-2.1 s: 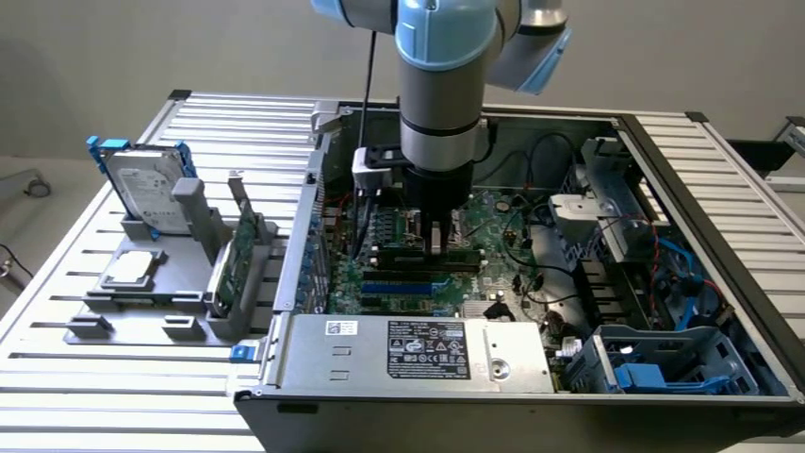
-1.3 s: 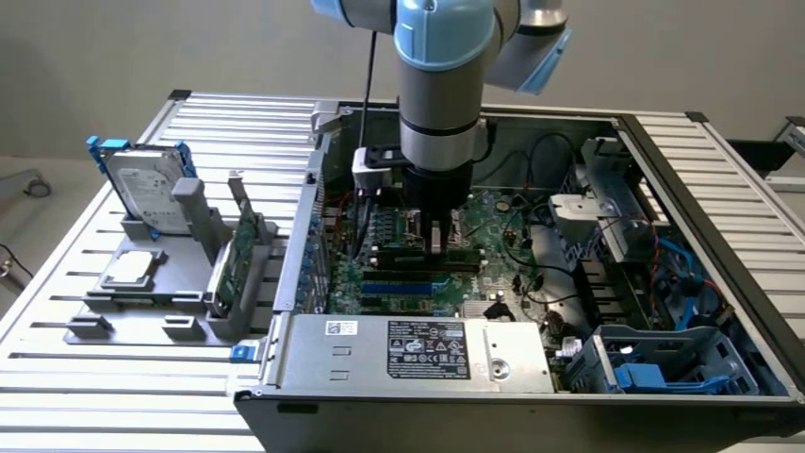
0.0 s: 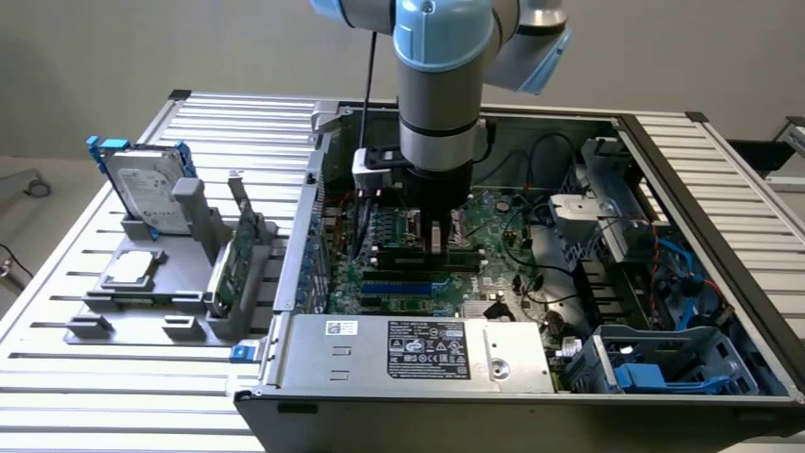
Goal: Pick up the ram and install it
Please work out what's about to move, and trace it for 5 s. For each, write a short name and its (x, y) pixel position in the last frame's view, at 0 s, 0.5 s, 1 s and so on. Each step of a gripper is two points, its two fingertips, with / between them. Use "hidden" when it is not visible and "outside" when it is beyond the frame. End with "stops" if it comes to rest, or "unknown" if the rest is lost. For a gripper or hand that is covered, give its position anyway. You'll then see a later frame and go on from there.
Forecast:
gripper: (433, 254)/(433, 264) (433, 247)/(433, 261) (433, 241)/(434, 253) (432, 244)/(432, 245) stops

